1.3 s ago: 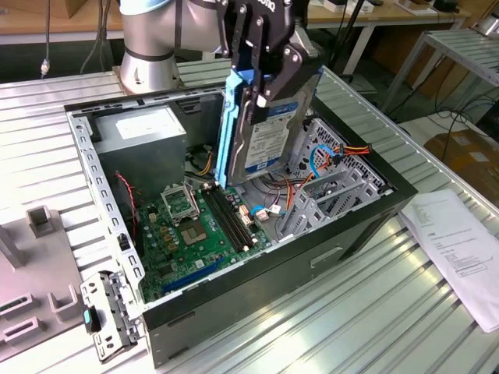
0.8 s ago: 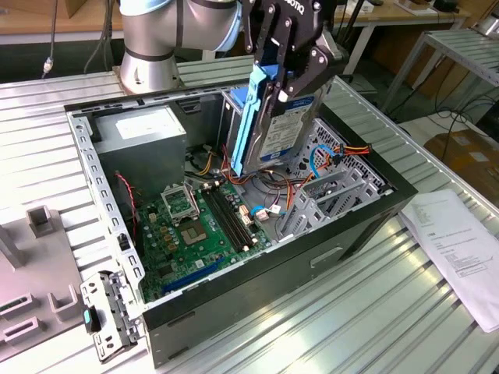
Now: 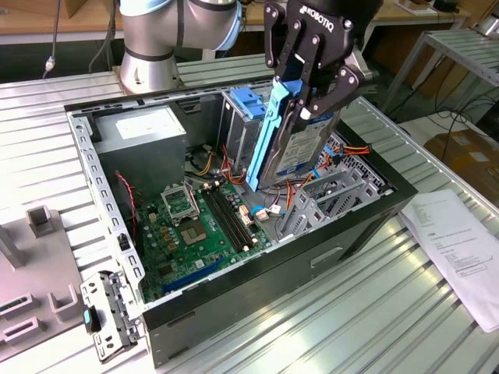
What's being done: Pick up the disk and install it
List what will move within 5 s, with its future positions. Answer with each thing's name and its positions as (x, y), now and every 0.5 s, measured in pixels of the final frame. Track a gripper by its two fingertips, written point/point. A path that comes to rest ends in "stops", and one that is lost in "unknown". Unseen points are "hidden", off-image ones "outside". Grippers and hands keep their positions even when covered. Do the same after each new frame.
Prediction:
hard disk in blue caddy: (298, 134) (312, 137) (327, 139) (342, 142) (356, 142) (363, 142) (360, 146) stops
gripper: (287, 115)/(302, 131) (304, 123)/(319, 139) (318, 121)/(333, 137) (330, 124)/(345, 139) (350, 123)/(365, 138) (351, 124)/(366, 138) (348, 129)/(363, 143) stops

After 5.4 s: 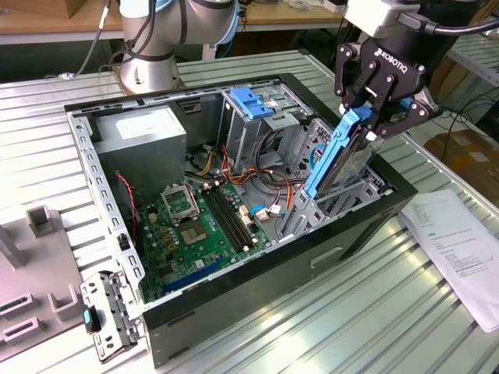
hard disk in blue caddy: (356, 148) (352, 154) (349, 159) (346, 165) (343, 170) (340, 174) (337, 178) (337, 179) (335, 183) stops
gripper: (345, 132)/(359, 146) (344, 137)/(358, 151) (341, 145)/(354, 159) (338, 152)/(351, 166) (335, 158)/(348, 171) (333, 163)/(345, 176) (331, 167)/(343, 181) (331, 167)/(343, 181) (330, 165)/(345, 182) (333, 158)/(349, 175) (336, 152)/(353, 169)

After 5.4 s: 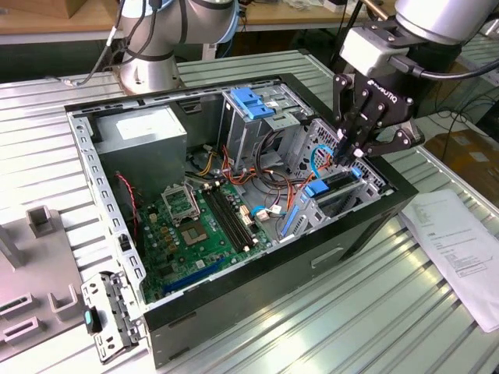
gripper: (343, 155)/(350, 162) (343, 155)/(350, 162) (346, 159)/(347, 159) (346, 159)/(346, 159) (346, 159)/(346, 159) (347, 158)/(347, 159) (361, 154)/(361, 154) (373, 150)/(373, 150) (376, 148)/(376, 149) (380, 143)/(381, 144) (381, 144)/(381, 144)

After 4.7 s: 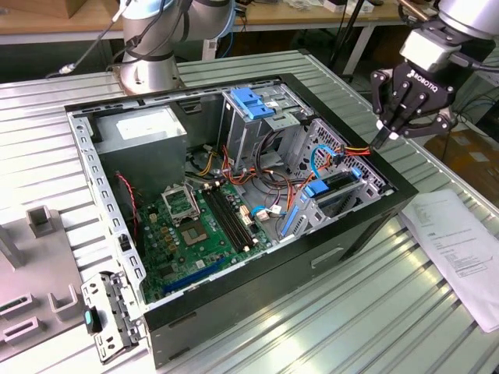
gripper: (381, 143)/(381, 144) (382, 143)/(383, 143) (383, 143)/(384, 144) (384, 144)/(384, 144) (383, 145)/(384, 145) (373, 141)/(385, 144) (372, 139)/(385, 142) (369, 144)/(381, 147) stops

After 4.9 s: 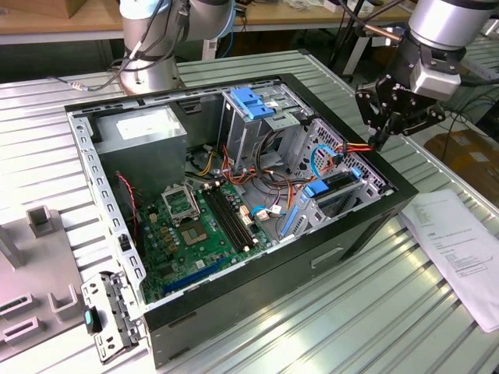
black power connector with colored wires: (373, 146) (369, 150) (365, 153) (361, 157) (360, 157) (360, 157) (360, 158) (359, 159) (357, 160) (356, 162) (354, 164)
gripper: (373, 144)/(377, 145) (368, 147)/(373, 149) (364, 150)/(369, 151) (364, 153)/(368, 155) (364, 153)/(368, 155) (364, 153)/(368, 155) (364, 153)/(368, 155) (364, 155)/(368, 158) (362, 157)/(365, 159) (361, 158)/(364, 161) (360, 160)/(363, 163)

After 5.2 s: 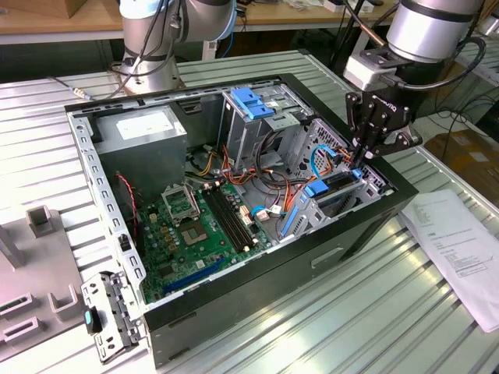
black power connector with colored wires: (353, 164) (352, 166) (348, 167) (346, 168) (345, 168) (343, 169) (342, 170) (342, 172) stops
gripper: (359, 160)/(362, 163) (358, 162)/(361, 165) (353, 163)/(356, 166) (352, 163)/(355, 166) (351, 162)/(353, 165) (349, 162)/(351, 166) (349, 166)/(352, 169) stops

